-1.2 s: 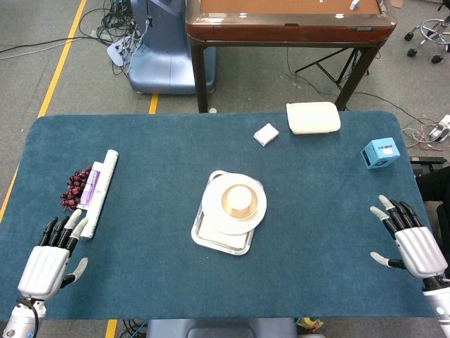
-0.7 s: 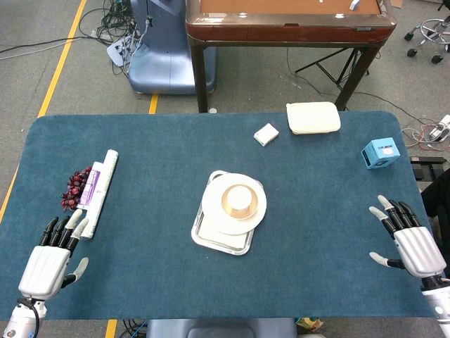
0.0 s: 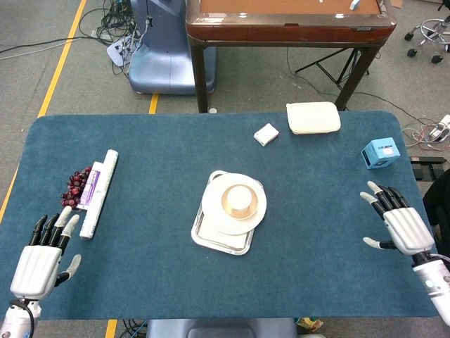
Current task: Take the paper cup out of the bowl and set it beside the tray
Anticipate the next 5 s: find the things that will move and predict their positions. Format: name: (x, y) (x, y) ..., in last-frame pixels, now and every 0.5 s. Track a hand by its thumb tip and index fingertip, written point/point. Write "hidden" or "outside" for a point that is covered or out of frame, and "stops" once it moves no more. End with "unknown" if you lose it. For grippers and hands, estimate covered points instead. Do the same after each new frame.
white paper cup: (239, 199) (239, 199) (239, 199) (239, 199) (239, 199) (239, 199) (239, 199) (239, 196) (249, 189) (284, 195) (298, 207)
left robot hand: (78, 256)/(77, 216) (75, 253)/(72, 213) (76, 254)/(73, 214) (74, 255)/(71, 214) (71, 254)/(67, 213) (69, 254)/(64, 213) (67, 254)/(61, 213) (68, 254)/(63, 213) (70, 254)/(66, 213) (75, 255)/(74, 215) (78, 256)/(76, 216)
right robot hand: (364, 239)/(361, 194) (333, 222)/(323, 180) (299, 213)/(283, 174) (274, 211)/(256, 173) (256, 210)/(238, 176) (248, 211)/(231, 180) (244, 211)/(229, 184) (244, 208)/(231, 181) (252, 202)/(240, 175) (286, 208)/(276, 180) (300, 221)/(291, 192)

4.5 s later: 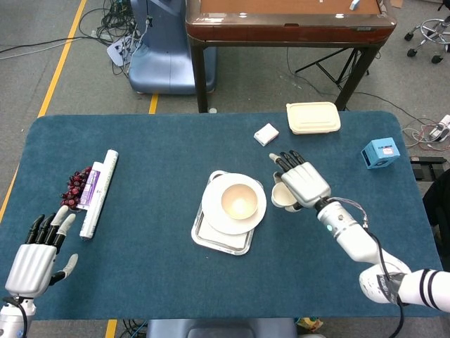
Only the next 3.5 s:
white paper cup: (284, 195) (298, 207) (300, 214) stops
left robot hand: (75, 255)/(74, 215) (78, 256)/(76, 216) (78, 256)/(77, 216) (77, 256)/(75, 215) (77, 256)/(75, 215) (79, 256)/(78, 216) (82, 257)/(81, 216) (84, 257)/(84, 217)
right robot hand: (286, 208)/(276, 180) (300, 221)/(291, 192) (301, 227)/(294, 200) (299, 228)/(287, 196) (304, 228)/(288, 189) (326, 231)/(313, 187) (357, 239)/(354, 194) (376, 244)/(380, 198)

